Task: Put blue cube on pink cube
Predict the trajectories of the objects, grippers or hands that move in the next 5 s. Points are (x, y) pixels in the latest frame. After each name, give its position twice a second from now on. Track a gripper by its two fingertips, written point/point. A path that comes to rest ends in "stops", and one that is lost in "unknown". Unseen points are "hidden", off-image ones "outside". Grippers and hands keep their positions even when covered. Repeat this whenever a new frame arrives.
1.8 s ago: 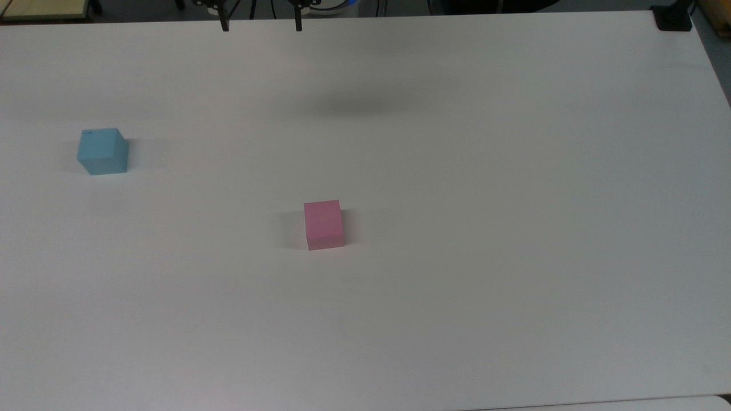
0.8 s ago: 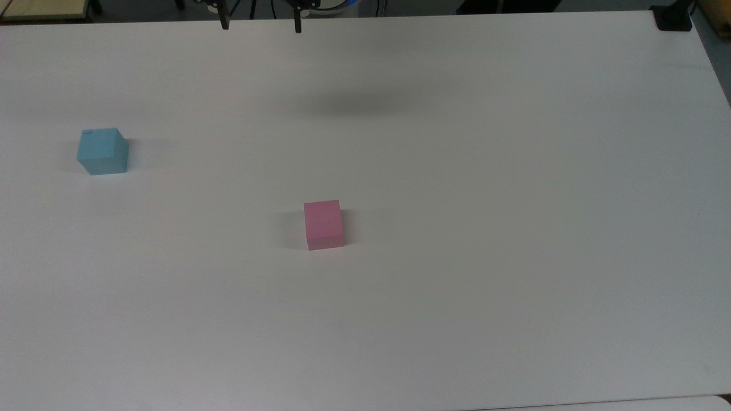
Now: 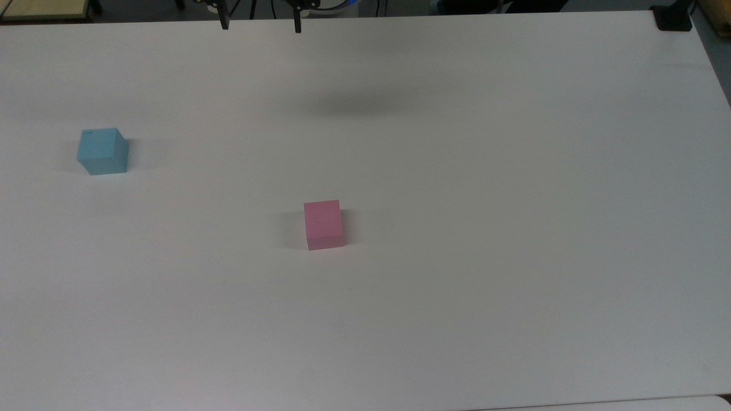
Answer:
gripper: (227, 23)/(294, 27) (228, 29)/(294, 31) (228, 29)/(294, 31) (228, 30)/(295, 30) (227, 31)/(294, 30) (207, 30)/(274, 32) (129, 69)/(193, 70) (90, 101)/(150, 103) (91, 139)/(145, 142) (74, 129)/(129, 133) (75, 138)/(128, 142)

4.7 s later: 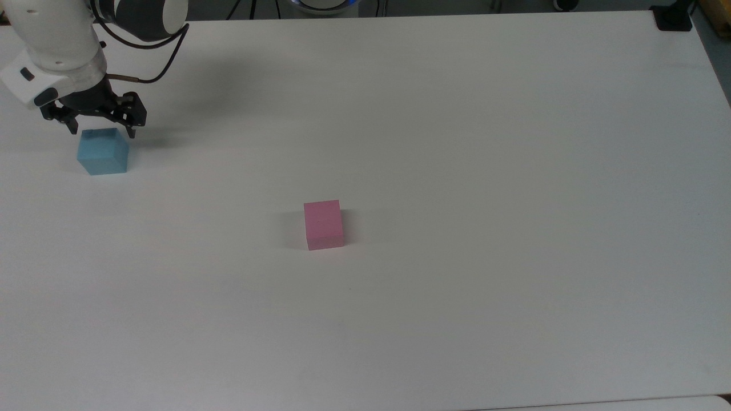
blue cube: (103, 151) (103, 151) (101, 152) (94, 144) (142, 114) (206, 71) (277, 98) (306, 164) (319, 191) (320, 203) (318, 207)
gripper: (75, 131)/(129, 135) (69, 138)/(122, 143) (68, 143)/(119, 147) (70, 146)/(107, 151) (120, 112)/(159, 116) (186, 68)/(226, 67) (258, 93)/(298, 89) (286, 166)/(325, 164) (301, 191)/(337, 189) (301, 203)/(336, 202) (285, 203)/(335, 202)

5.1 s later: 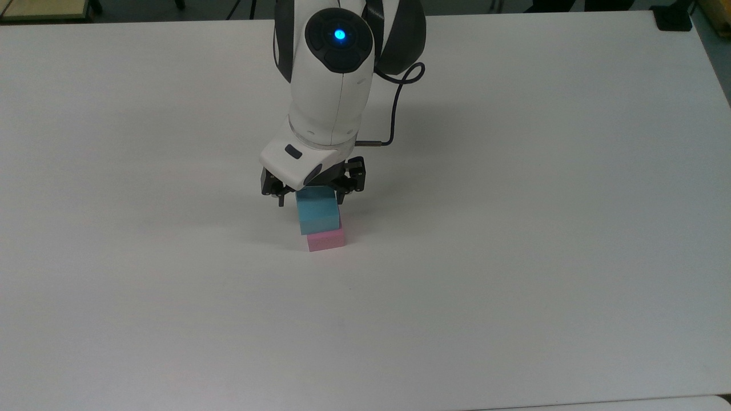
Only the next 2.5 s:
gripper: (282, 203)/(336, 201) (281, 198)/(337, 204) (276, 105)/(339, 113) outside outside/(295, 1) unknown

